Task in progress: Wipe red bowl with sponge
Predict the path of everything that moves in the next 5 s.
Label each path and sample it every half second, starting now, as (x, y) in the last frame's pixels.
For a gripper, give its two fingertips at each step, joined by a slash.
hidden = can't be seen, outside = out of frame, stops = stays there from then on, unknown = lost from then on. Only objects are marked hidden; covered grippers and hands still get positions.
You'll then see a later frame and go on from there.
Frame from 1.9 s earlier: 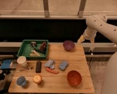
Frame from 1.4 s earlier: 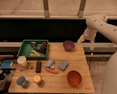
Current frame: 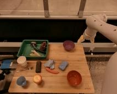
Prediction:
robot's right gripper: (79, 43)/(93, 44) (79, 43)/(92, 44) (71, 47)/(84, 47) (64, 55)/(77, 53) (64, 55)/(76, 54) (62, 59)/(74, 57) (58, 65)/(70, 64) (56, 67)/(67, 66) (57, 66)/(68, 65) (58, 67)/(69, 66) (62, 67)/(66, 67)

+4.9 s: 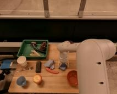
blue sponge: (64, 66) (65, 61) (66, 57) (75, 57) (84, 57) (82, 64) (81, 68) (79, 69) (78, 71) (78, 73) (77, 73)
robot's right gripper: (61, 67)/(67, 67) (64, 65)/(64, 65) (65, 58)/(66, 58) (73, 54)/(74, 54) (83, 58)/(83, 58) (81, 65)/(82, 65) (80, 70)/(80, 69) (80, 70)/(80, 69) (78, 71)/(79, 71) (76, 76)/(77, 76) (77, 77)/(78, 77)

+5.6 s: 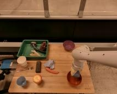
blue sponge: (77, 73) (78, 74) (79, 76) (80, 77) (76, 78) (73, 79) (78, 81) (78, 74) (73, 76) (77, 80) (78, 80)
robot's right gripper: (76, 73)/(77, 73) (73, 77)/(73, 77) (77, 81)/(77, 81) (80, 75)/(81, 75) (74, 73)/(75, 73) (72, 78)/(73, 78) (77, 80)/(78, 80) (77, 74)/(78, 74) (72, 76)/(72, 76) (75, 81)/(76, 81) (80, 76)/(80, 76)

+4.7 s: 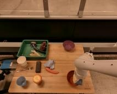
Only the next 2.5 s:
blue sponge: (79, 81) (77, 80) (75, 79) (76, 79) (78, 76) (76, 73)
robot's right gripper: (79, 81)/(79, 80) (78, 74)/(78, 74) (73, 74)/(73, 74) (76, 79)/(77, 79) (80, 75)/(81, 75) (73, 73)/(74, 72)

